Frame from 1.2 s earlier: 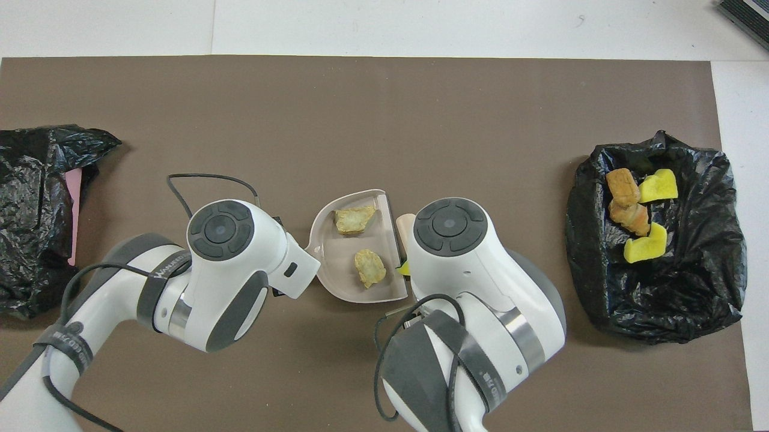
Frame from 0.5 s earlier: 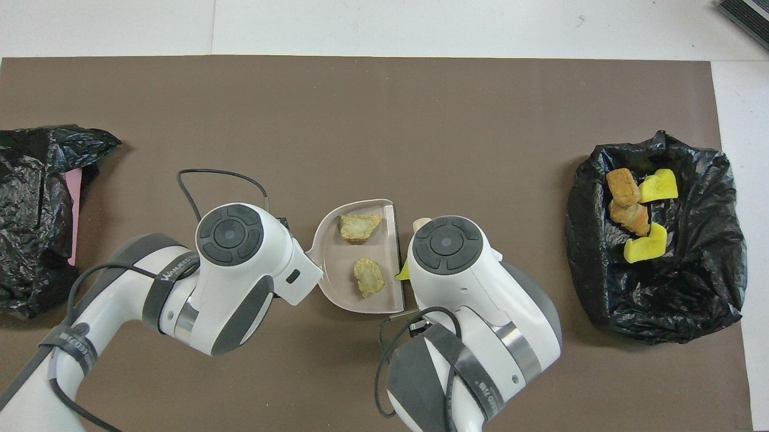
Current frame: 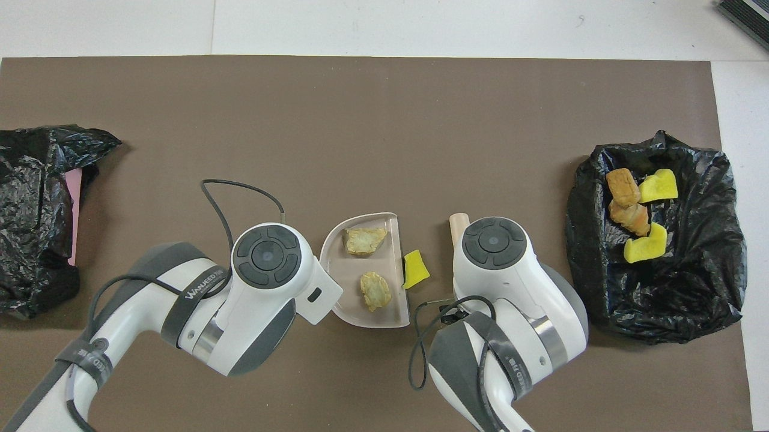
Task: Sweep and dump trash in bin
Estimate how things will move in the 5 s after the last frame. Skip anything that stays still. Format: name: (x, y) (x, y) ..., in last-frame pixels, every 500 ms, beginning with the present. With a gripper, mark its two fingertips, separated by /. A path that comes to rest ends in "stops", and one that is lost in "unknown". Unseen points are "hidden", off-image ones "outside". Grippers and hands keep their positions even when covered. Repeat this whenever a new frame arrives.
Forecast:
beige dustpan: (353, 272) (356, 276) (352, 269) (321, 243) (280, 215) (201, 195) (116, 178) (21, 185) (2, 180) (2, 162) hidden
beige hand brush: (465, 276) (423, 296) (404, 295) (396, 320) (390, 351) (378, 376) (377, 385) stops
pale angular food chunk: (365, 240) (367, 245) (366, 237) (334, 212) (293, 183) (219, 163) (136, 145) (34, 150) hidden (11, 169) (6, 177)
pale rounded food chunk: (375, 290) (371, 301) (360, 296) (327, 271) (285, 244) (208, 226) (122, 210) (20, 218) hidden (13, 232) (13, 230)
yellow sponge piece: (415, 269) (392, 274) (371, 268) (336, 243) (295, 215) (219, 195) (136, 179) (34, 185) hidden (17, 199) (21, 198)
robot's left gripper: (295, 282)/(294, 266) (302, 293)/(300, 276) (300, 282)/(298, 266) (267, 257)/(266, 241) (213, 224)/(212, 208) (123, 202)/(123, 185) (30, 183)/(32, 166) outside outside outside outside
robot's right gripper: (485, 321)/(472, 323) (443, 346)/(430, 348) (421, 348)/(408, 350) (414, 358)/(400, 359) (406, 420)/(392, 421) outside outside outside outside (397, 408)/(354, 405) (439, 346)/(389, 334)

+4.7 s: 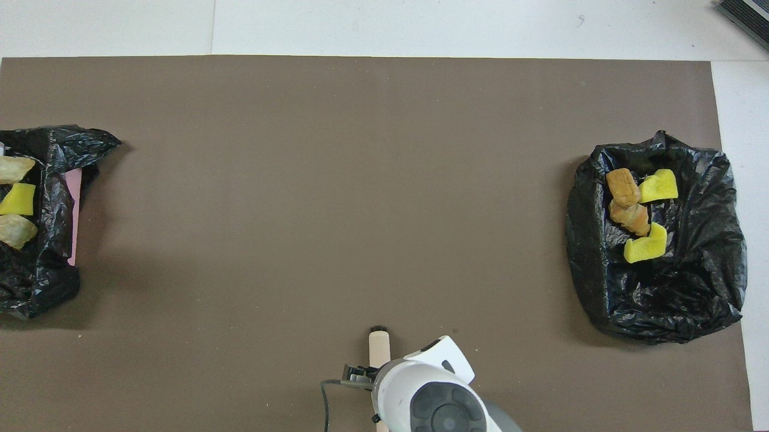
beige dustpan: (1, 154) hidden (1, 218) (42, 163) (133, 158) (242, 169) (322, 189) (368, 203) (375, 208) stops
pale angular food chunk: (11, 169) (3, 183) (2, 184) hidden hidden hidden hidden (2, 184) (2, 184) (2, 184) hidden
robot's left gripper: outside outside outside outside (65, 211)/(51, 199) (217, 225)/(199, 219) (340, 238)/(324, 236) (371, 247)/(355, 247) (388, 246)/(358, 247) (307, 191)/(258, 194) (191, 194)/(135, 190)
robot's right gripper: (409, 378)/(363, 369) (479, 317)/(426, 304) (603, 274)/(540, 265) (683, 255)/(612, 239) (699, 234)/(626, 217) (706, 231)/(634, 213) (709, 223)/(637, 204) (708, 230)/(636, 212) stops

